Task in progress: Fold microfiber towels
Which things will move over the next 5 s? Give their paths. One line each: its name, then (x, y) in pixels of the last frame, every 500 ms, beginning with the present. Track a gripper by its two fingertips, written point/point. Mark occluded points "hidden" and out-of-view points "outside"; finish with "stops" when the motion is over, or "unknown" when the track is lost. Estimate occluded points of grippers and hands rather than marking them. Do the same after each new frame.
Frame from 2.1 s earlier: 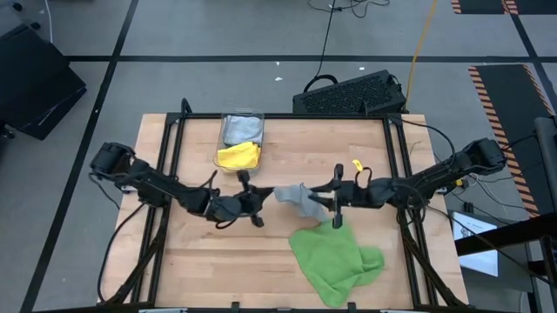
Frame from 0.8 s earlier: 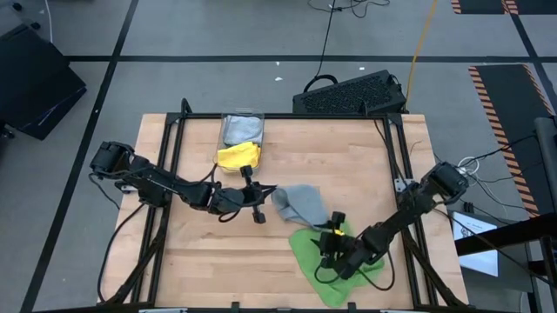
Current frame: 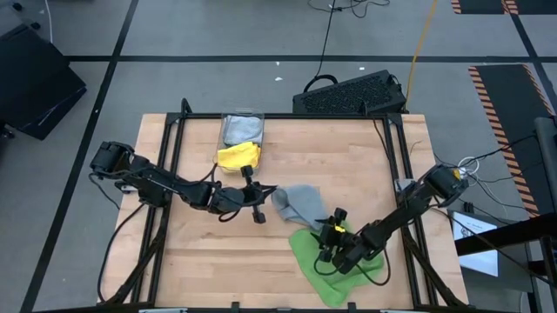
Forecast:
blue-gray microfiber towel: (301, 204) (301, 205) (300, 206) (301, 209) (301, 212) (304, 216) (302, 219) (301, 218) stops
green microfiber towel: (335, 260) (336, 259) (337, 258) (340, 255) (342, 252) (342, 252) (346, 252) (352, 253) (358, 254) stops
robot's right gripper: (311, 231)/(316, 220) (315, 227)/(317, 221) (317, 225)/(318, 224) (321, 220)/(321, 220) (326, 232)/(327, 231) (350, 241)/(353, 233) (345, 253)/(346, 249) (351, 252)/(352, 245) (321, 260)/(321, 245) (300, 256)/(298, 245) (300, 246)/(299, 240)

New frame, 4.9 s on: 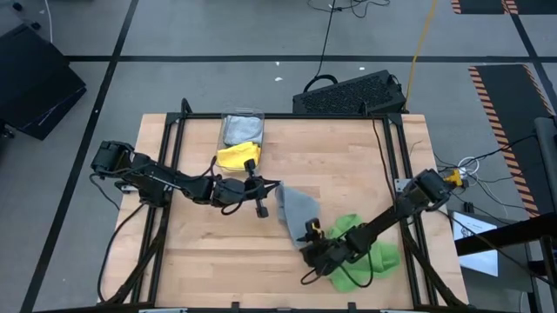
blue-gray microfiber towel: (299, 217) (300, 211) (310, 182) (311, 183) (305, 187) (303, 189) (301, 208) (302, 216) stops
robot's left gripper: (281, 182)/(281, 182) (281, 185)/(281, 185) (289, 155)/(289, 155) (281, 163)/(281, 163) (275, 187)/(275, 188) (278, 177)/(278, 177) (267, 223)/(267, 223) (267, 226)/(267, 227) (267, 226)/(267, 226) stops
robot's right gripper: (299, 248)/(298, 239) (301, 240)/(301, 240) (322, 178)/(322, 177) (332, 179)/(332, 179) (322, 192)/(322, 191) (328, 182)/(328, 181) (328, 217)/(328, 216) (334, 238)/(333, 231) (337, 248)/(336, 238) (320, 270)/(318, 260) (320, 262)/(320, 252)

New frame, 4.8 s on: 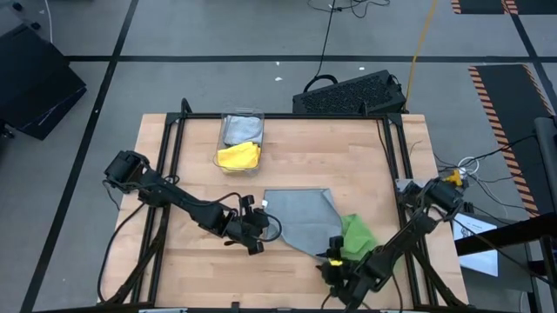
robot's left gripper: (269, 223)/(269, 223) (269, 221)/(269, 222) (269, 218)/(270, 219) (270, 218)/(270, 218) (270, 217)/(270, 218) (271, 214)/(271, 214) (271, 213)/(271, 214) (271, 213)/(271, 214) (271, 213)/(271, 214) (269, 230)/(269, 230) (268, 206)/(268, 207)
robot's right gripper: (317, 265)/(317, 255) (330, 246)/(332, 237) (338, 243)/(338, 242) (343, 251)/(343, 249) (353, 255)/(353, 244) (341, 263)/(338, 254) (339, 253)/(337, 246) (335, 259)/(334, 255) (331, 259)/(330, 256) (330, 270)/(330, 270) (328, 230)/(328, 230)

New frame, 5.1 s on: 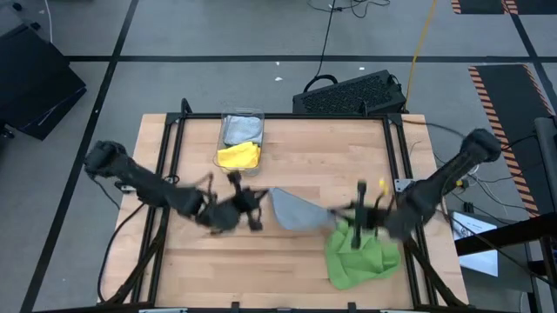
blue-gray microfiber towel: (299, 212) (297, 168) (294, 197) (293, 212) (294, 207) stops
robot's left gripper: (270, 191)/(270, 191) (265, 160)/(265, 160) (257, 235)/(257, 235) (256, 225)/(256, 225) (257, 201)/(257, 201) (255, 196)/(255, 196) stops
robot's right gripper: (328, 212)/(328, 212) (337, 168)/(337, 168) (336, 225)/(336, 225) (323, 210)/(323, 210) (321, 202)/(322, 201) (317, 203)/(318, 198) (311, 190)/(314, 183) (313, 185)/(317, 177) (326, 178)/(330, 170) (328, 200)/(329, 192) (325, 199)/(326, 193)

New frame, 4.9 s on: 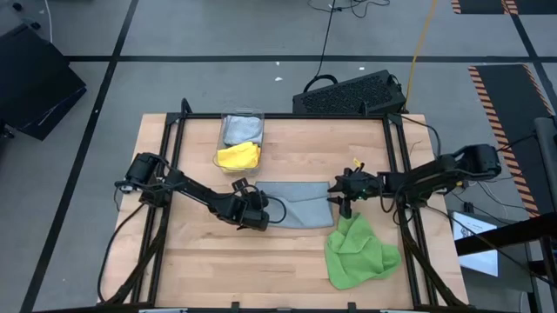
robot's left gripper: (259, 196)/(259, 196) (259, 196)/(259, 196) (259, 196)/(259, 196) (259, 196)/(259, 196) (259, 196)/(259, 196) (259, 196)/(259, 196) (260, 196)/(260, 196) (260, 196)/(260, 196) (261, 193)/(261, 194) (260, 183)/(260, 183) (257, 230)/(257, 231)
robot's right gripper: (326, 199)/(327, 192) (325, 198)/(325, 197) (325, 201)/(325, 197) (325, 199)/(325, 198) (326, 197)/(326, 196) (328, 199)/(328, 199) (328, 201)/(329, 197) (326, 199)/(326, 199) (326, 196)/(326, 196) (330, 187)/(330, 187) (332, 213)/(332, 213)

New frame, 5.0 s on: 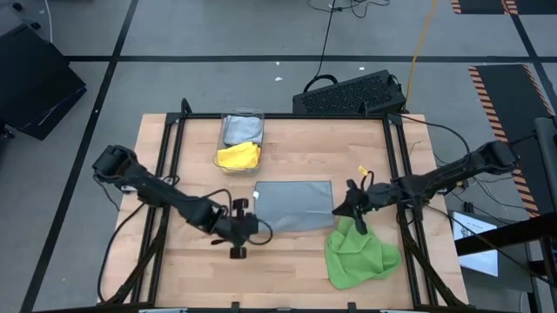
blue-gray microfiber towel: (293, 206) (293, 204) (291, 199) (290, 199) (289, 198) (289, 198) (283, 201) (276, 205) (268, 210) (264, 213) (264, 213)
robot's left gripper: (257, 230)/(257, 231) (256, 195)/(256, 196) (254, 183)/(254, 184) (255, 180)/(255, 180) (254, 176)/(255, 180) (270, 189)/(272, 196) (259, 205)/(260, 209) (236, 221)/(236, 223) (221, 224)/(224, 231) (220, 234)/(229, 236) (221, 226)/(231, 226)
robot's right gripper: (332, 213)/(332, 213) (335, 199)/(335, 199) (329, 187)/(329, 187) (327, 183)/(327, 183) (327, 182)/(328, 179) (317, 191)/(318, 186) (305, 205)/(306, 203) (304, 237)/(304, 235) (304, 233)/(303, 231) (300, 225)/(300, 223) (300, 225)/(300, 224)

